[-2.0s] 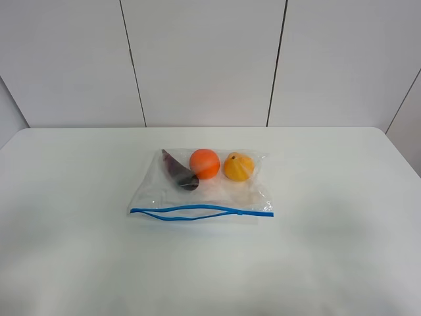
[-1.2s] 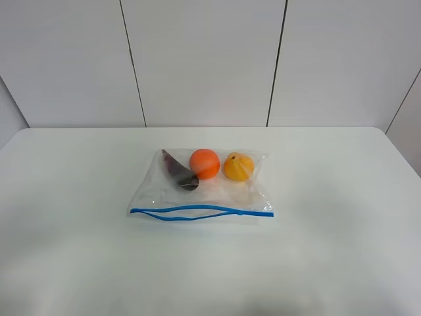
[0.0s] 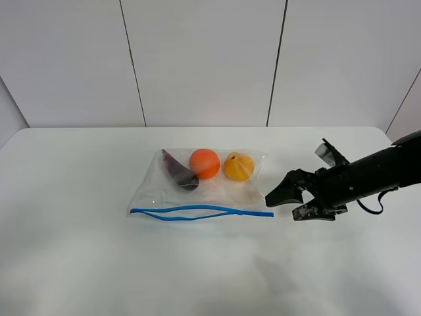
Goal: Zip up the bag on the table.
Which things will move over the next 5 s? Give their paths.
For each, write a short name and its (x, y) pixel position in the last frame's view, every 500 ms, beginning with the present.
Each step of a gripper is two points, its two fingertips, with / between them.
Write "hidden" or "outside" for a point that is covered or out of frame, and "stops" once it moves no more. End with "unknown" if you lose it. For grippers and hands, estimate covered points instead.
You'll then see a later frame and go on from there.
right gripper: (266, 202)/(293, 216) (258, 204)/(281, 219) (253, 206)/(272, 221) (250, 208)/(265, 224) (253, 211)/(262, 221) (252, 212)/(260, 222) (255, 211)/(263, 221) (259, 210)/(267, 221) (263, 210)/(270, 220) (257, 214)/(265, 224) (250, 217)/(258, 226)

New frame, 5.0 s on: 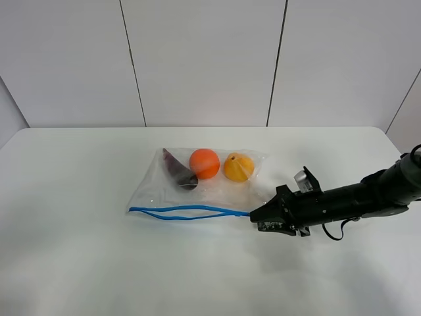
clear zip bag with blue zipper: (201, 184) (201, 184) (201, 184) (201, 182) (200, 177) (199, 174) (200, 174) (200, 174) (200, 173) (202, 169) (204, 163)
round orange: (205, 163) (205, 163) (205, 163) (205, 164) (208, 166) (210, 168) (210, 169) (210, 169) (211, 168) (212, 166) (213, 164)
left gripper: outside outside outside outside outside outside outside (38, 153)/(39, 140) (148, 174)/(151, 162) (209, 192)/(207, 181) (230, 171)/(216, 159)
right gripper: (250, 217)/(258, 226) (253, 212)/(260, 223) (255, 213)/(258, 219) (254, 212)/(255, 215) (253, 200)/(254, 204) (254, 191)/(255, 195) (254, 193)/(255, 197) (255, 194)/(255, 197) (255, 191)/(255, 194) (255, 179)/(256, 183) (257, 163)/(258, 167)

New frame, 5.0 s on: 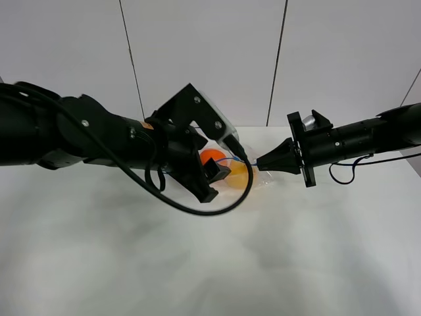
clear zip bag with blue zipper: (204, 163) (204, 163) (204, 162) (204, 161) (204, 161) (205, 161) (205, 160) (205, 160) (206, 157) (213, 148) (223, 141)
round orange: (213, 164) hidden hidden hidden hidden hidden hidden hidden hidden (220, 159) (228, 154)
yellow pear: (239, 174) (240, 174) (240, 174) (240, 173) (240, 173) (240, 172) (240, 172) (241, 172) (242, 171) (248, 162) (258, 154)
left gripper: (230, 171)/(216, 159) (235, 166)/(232, 137) (237, 166)/(237, 130) (238, 165)/(240, 133) (239, 165)/(243, 137) (240, 164)/(244, 141) (240, 162)/(243, 146) (240, 160)/(241, 152) (233, 153)/(234, 150) (218, 137)/(219, 133) (203, 126)/(204, 122)
right gripper: (257, 163)/(258, 167) (257, 163)/(258, 167) (257, 163)/(258, 167) (257, 163)/(258, 167) (257, 163)/(258, 167) (257, 163)/(258, 167) (257, 162)/(258, 166) (257, 162)/(258, 166) (256, 153)/(257, 157) (260, 132)/(262, 136) (274, 116)/(276, 120)

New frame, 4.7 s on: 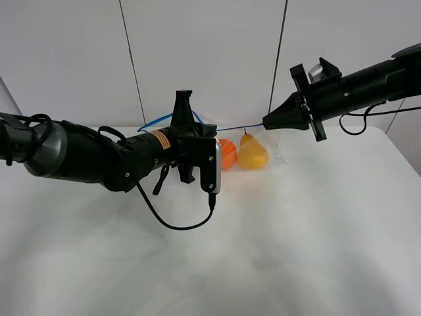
clear zip bag with blue zipper: (216, 142) (229, 141) (232, 140) (232, 140) (232, 141) (232, 141) (234, 140) (234, 140) (234, 140) (234, 140) (230, 165)
purple eggplant: hidden (210, 152) (210, 152) (211, 151) (211, 151) (211, 152) (212, 152) (212, 152) (212, 152) (212, 152) (205, 166)
round orange: (222, 154) (233, 154) (235, 154) (236, 153) (236, 153) (236, 153) (237, 153) (237, 153) (237, 153) (237, 153) (232, 165)
yellow pear: (252, 153) (263, 154) (266, 154) (267, 154) (267, 153) (267, 154) (268, 154) (268, 154) (268, 154) (268, 154) (264, 170)
left gripper: (216, 131)/(216, 127) (193, 122)/(193, 118) (178, 119)/(179, 116) (167, 119)/(167, 116) (162, 123)/(160, 118) (162, 126)/(155, 113) (153, 129)/(133, 101) (126, 145)/(127, 130) (93, 133)/(116, 129) (59, 133)/(89, 130) (35, 118)/(69, 115)
right gripper: (262, 122)/(264, 126) (283, 111)/(285, 115) (288, 109)/(290, 113) (289, 109)/(290, 113) (289, 109)/(290, 113) (289, 109)/(290, 113) (290, 109)/(291, 113) (290, 109)/(291, 113) (290, 109)/(291, 113) (290, 109)/(291, 113) (289, 95)/(310, 121)

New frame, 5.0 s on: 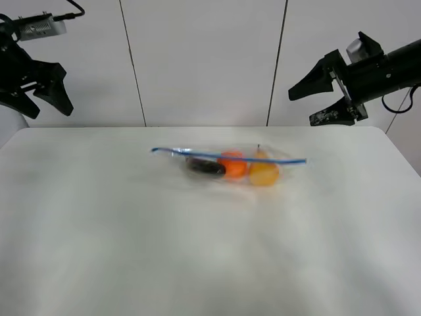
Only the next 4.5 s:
clear zip bag with blue zipper: (230, 165) (226, 180) (223, 195) (220, 203) stops
purple eggplant: (205, 166) (202, 173) (199, 180) (197, 184) stops
round orange: (232, 165) (229, 173) (227, 181) (225, 185) stops
yellow pear: (264, 170) (264, 176) (264, 183) (264, 186) stops
left gripper: (35, 118)/(69, 115) (21, 115)/(52, 112) (8, 113)/(35, 110) (0, 111)/(25, 108) outside outside outside outside outside outside
right gripper: (289, 95)/(310, 121) (331, 111)/(353, 134) (373, 126)/(397, 147) (396, 134)/(420, 155) outside outside outside outside outside outside

